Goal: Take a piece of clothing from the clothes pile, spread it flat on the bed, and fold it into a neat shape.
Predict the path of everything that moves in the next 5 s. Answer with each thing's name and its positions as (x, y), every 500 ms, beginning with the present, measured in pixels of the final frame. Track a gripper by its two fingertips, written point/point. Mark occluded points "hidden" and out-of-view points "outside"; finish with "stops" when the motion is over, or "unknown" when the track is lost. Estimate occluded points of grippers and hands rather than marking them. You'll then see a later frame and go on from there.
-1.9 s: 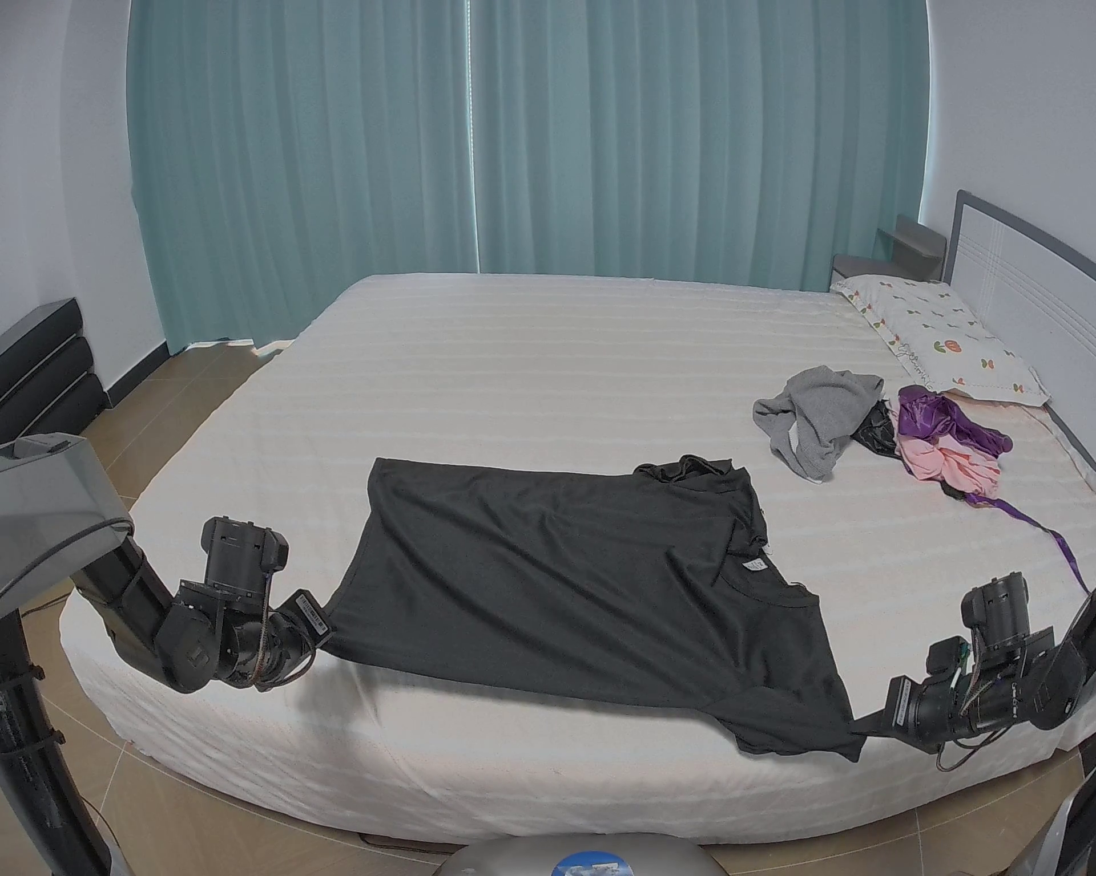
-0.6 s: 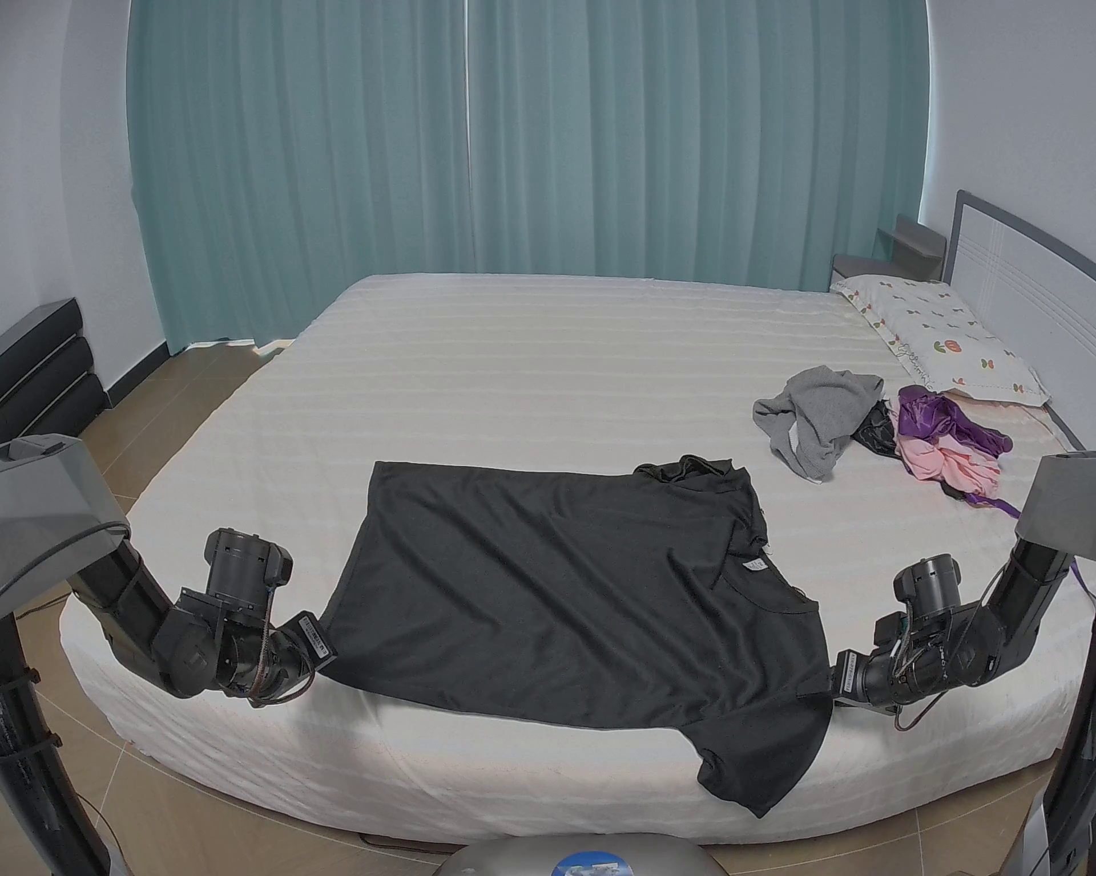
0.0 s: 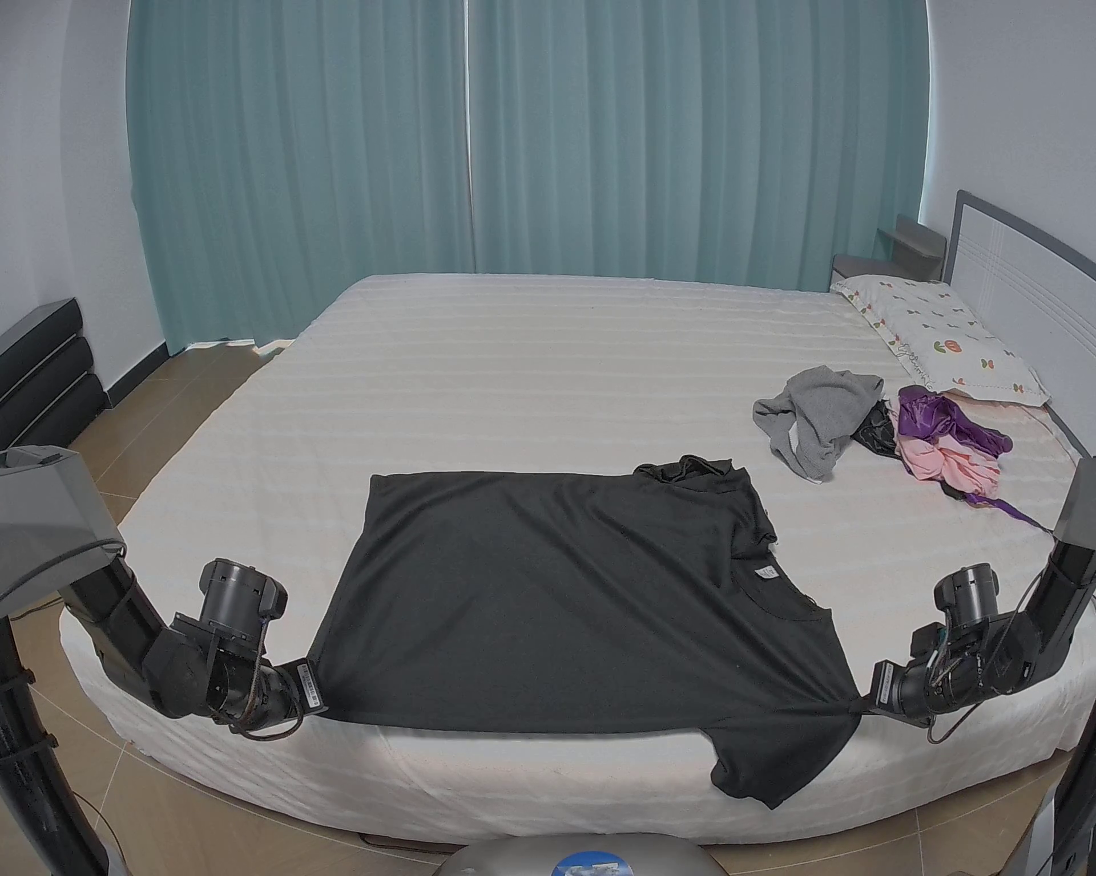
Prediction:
black T-shirt: (586, 609) (586, 623) (583, 627) (582, 628) (590, 628) (605, 635) (606, 655) (582, 657) (568, 663) stops
robot's left gripper: (302, 704)/(306, 703) (294, 726)/(298, 725) (274, 734)/(342, 719) (278, 694)/(347, 662) (274, 677)/(339, 640) (282, 680)/(347, 640) (291, 689)/(358, 651) (297, 690)/(364, 650) (296, 682)/(362, 640) (294, 664)/(353, 614) (288, 648)/(344, 596)
robot's right gripper: (853, 708)/(856, 710) (865, 727)/(868, 728) (829, 705)/(881, 721) (797, 620)/(843, 658) (795, 606)/(833, 656) (795, 606)/(833, 656) (794, 607)/(832, 657) (803, 579)/(841, 629) (779, 535)/(819, 583) (750, 511)/(790, 555) (762, 533)/(764, 535)

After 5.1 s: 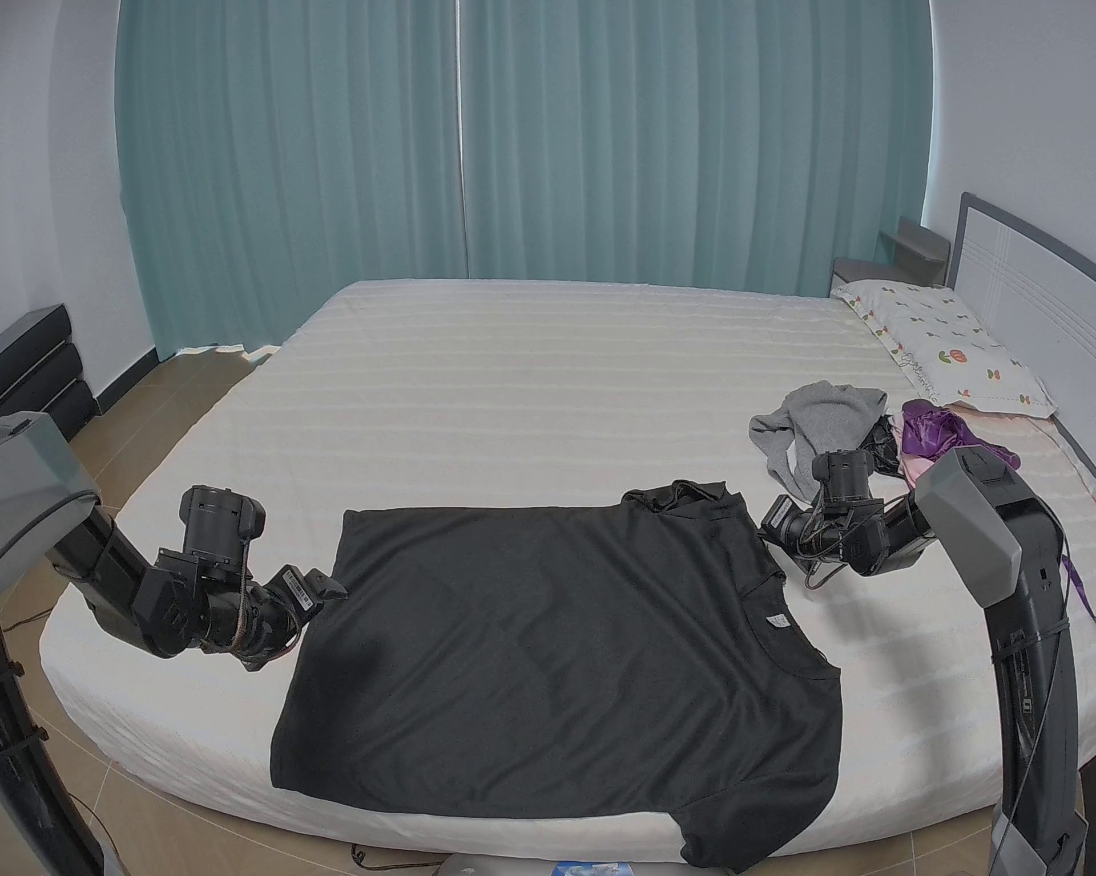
black T-shirt: (565, 664) (565, 664) (565, 664) (569, 660) (569, 660) (569, 660) (569, 657) (569, 638) (570, 631) (569, 638) (569, 641)
robot's left gripper: (287, 648)/(342, 596) (287, 650)/(342, 598) (291, 629)/(345, 577) (299, 568)/(347, 515) (321, 530)/(365, 483) (337, 536)/(378, 494) (352, 505)/(354, 503) (334, 473)/(336, 470) (334, 474)/(336, 471) (339, 491)/(350, 473) (319, 520)/(351, 467)
robot's right gripper: (763, 533)/(765, 536) (734, 505)/(773, 543) (751, 526)/(754, 528) (774, 517)/(776, 519) (774, 523)/(776, 525) (770, 521)/(772, 524) (776, 497)/(778, 499) (784, 463)/(786, 465) (779, 462)/(782, 464) (760, 480)/(782, 498) (772, 482)/(811, 519)

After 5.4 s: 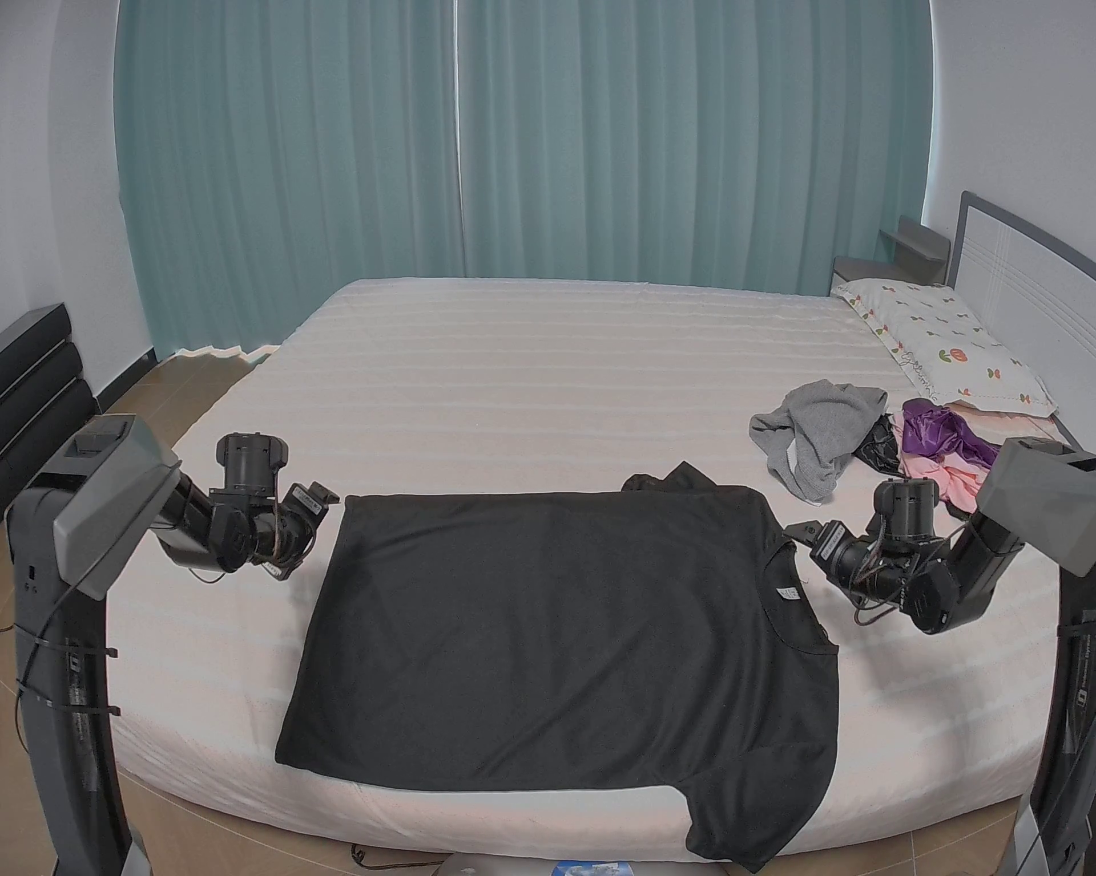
black T-shirt: (569, 643) (569, 635) (572, 604) stops
robot's left gripper: (299, 559)/(334, 502) (279, 659)/(318, 593) (278, 685)/(317, 620) (280, 689)/(331, 650) (294, 689)/(347, 659) (293, 690)/(349, 668) (297, 692)/(347, 671) (310, 692)/(313, 691) (301, 685)/(304, 684) stops
robot's right gripper: (788, 533)/(829, 576) (800, 600)/(841, 650) (805, 615)/(839, 665) (798, 637)/(834, 685) (795, 640)/(832, 688) (794, 643)/(830, 691) (793, 644)/(830, 691) (792, 647)/(830, 694) (792, 659)/(832, 702) (793, 657)/(833, 699) (794, 646)/(826, 678)

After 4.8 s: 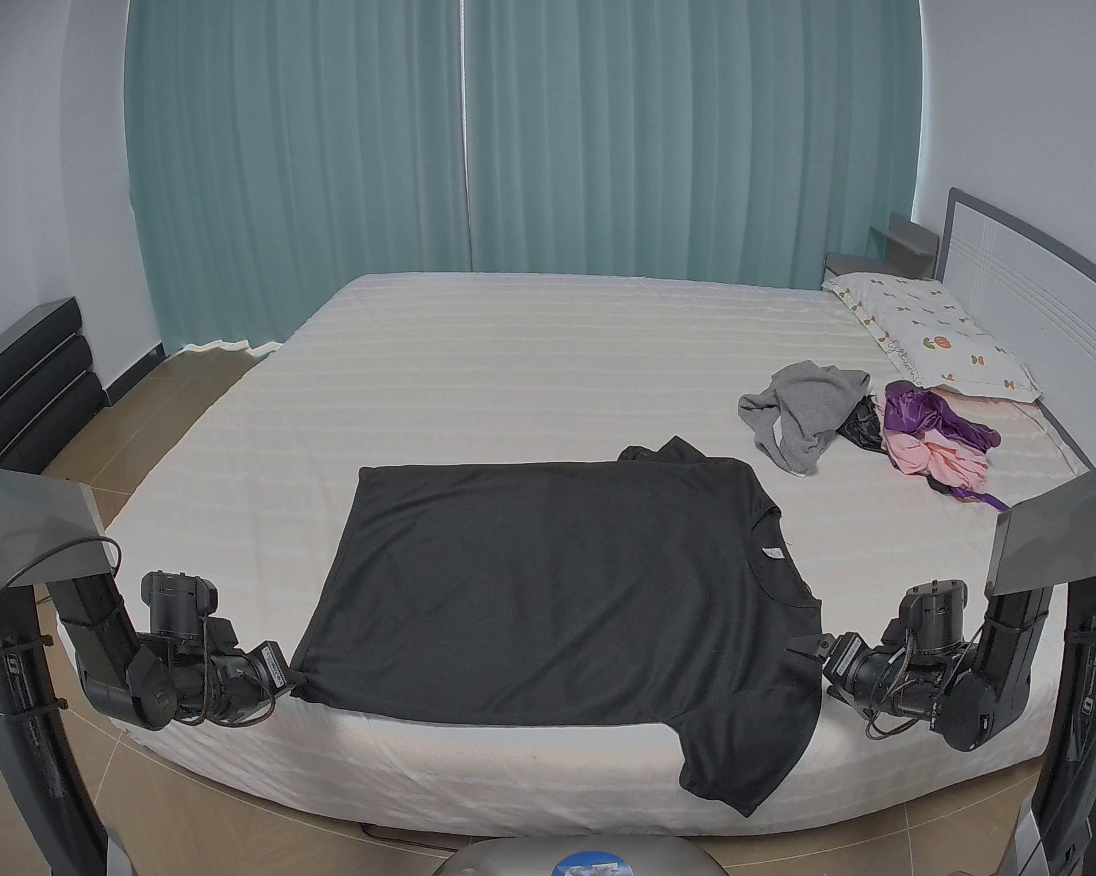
robot's left gripper: (300, 682)/(303, 680) (301, 685)/(303, 684) (300, 687)/(303, 685) (300, 687)/(303, 685) (300, 689)/(303, 687) (300, 690)/(303, 688) (301, 691)/(304, 689) (301, 691)/(304, 689) (296, 689)/(299, 687) (287, 697)/(290, 695) (280, 722)/(283, 721)
robot's right gripper: (791, 646)/(830, 689) (806, 664)/(808, 666) (813, 621)/(815, 623) (788, 592)/(824, 627) (793, 640)/(839, 667) (774, 676)/(822, 696) (756, 676)/(804, 695) (795, 695)/(797, 696) (819, 714)/(821, 715) (833, 734)/(835, 734) (840, 762)/(843, 763)

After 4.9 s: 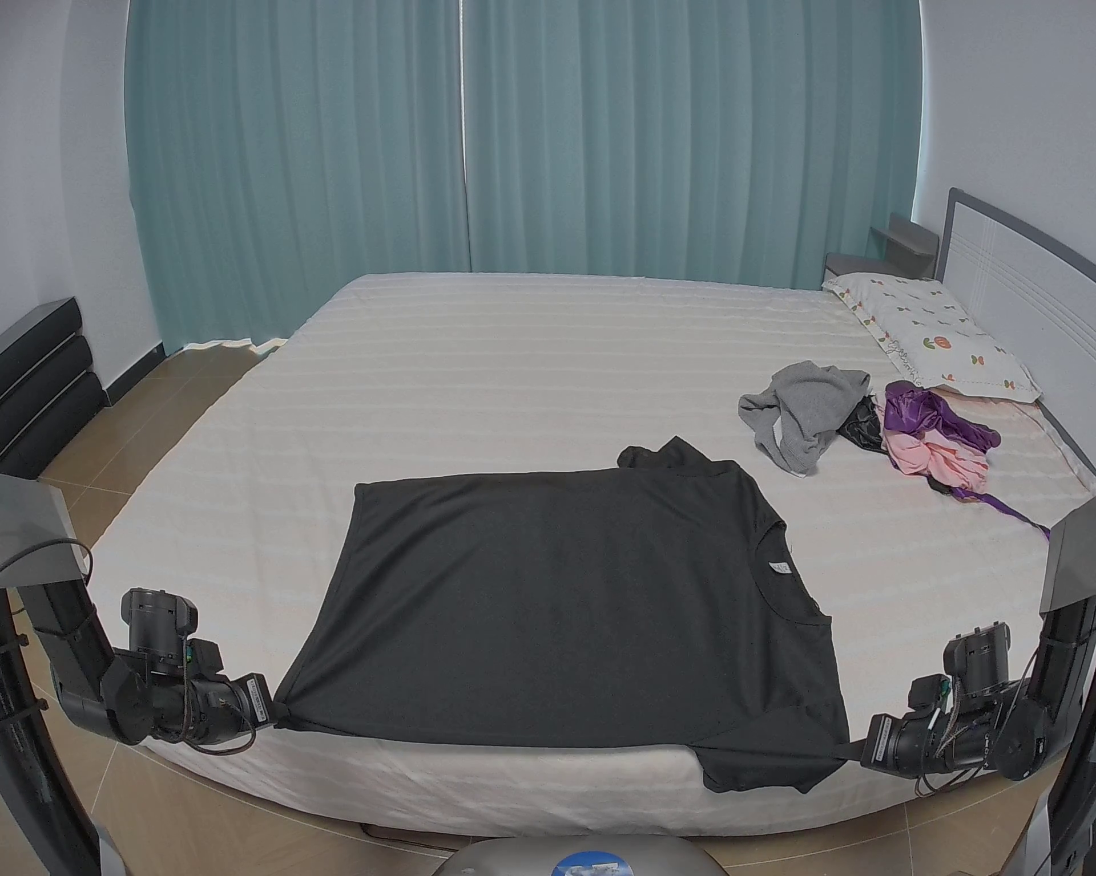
black T-shirt: (575, 611) (577, 635) (579, 650) (581, 639) (584, 628) (585, 619) stops
robot's left gripper: (282, 713)/(285, 712) (269, 750)/(273, 749) (264, 765)/(267, 765) (257, 774)/(261, 775) (260, 734)/(263, 734) (270, 673)/(273, 671) (262, 674)/(266, 672) (269, 662)/(273, 660) (288, 648)/(291, 646) (305, 648)/(308, 646) (290, 669)/(342, 628)
robot's right gripper: (837, 752)/(840, 753) (850, 773)/(853, 773) (860, 793)/(863, 794) (866, 791)/(869, 792) (867, 741)/(870, 742) (863, 678)/(865, 679) (861, 675)/(864, 676) (855, 657)/(857, 658) (835, 636)/(838, 637) (821, 634)/(823, 635) (790, 624)/(836, 652)

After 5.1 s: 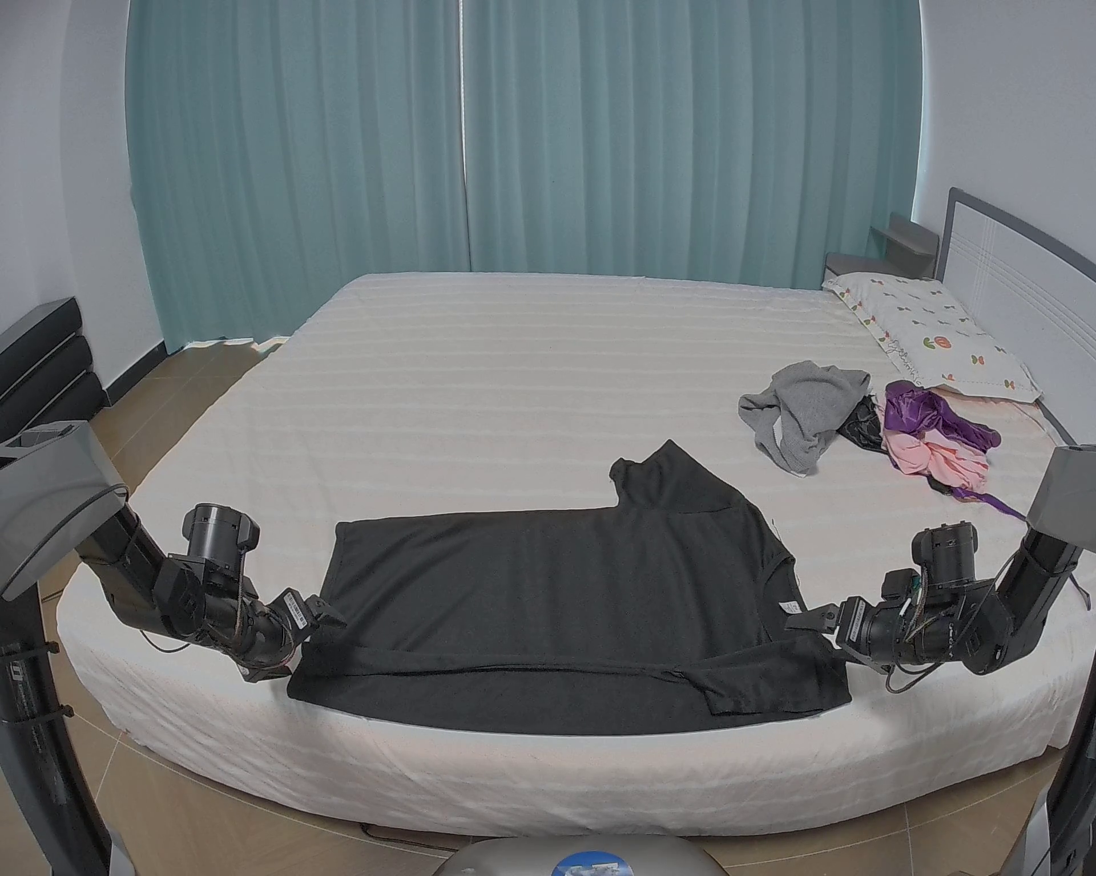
black T-shirt: (581, 614) (581, 614) (582, 640) stops
robot's left gripper: (289, 670)/(342, 626) (280, 651)/(327, 596) (285, 646)/(330, 589) (328, 687)/(382, 631) (340, 717)/(400, 668) (332, 659)/(383, 604) (305, 615)/(340, 551) (293, 659)/(338, 607) (314, 653)/(341, 623) (313, 645)/(316, 642) (303, 633)/(305, 630)

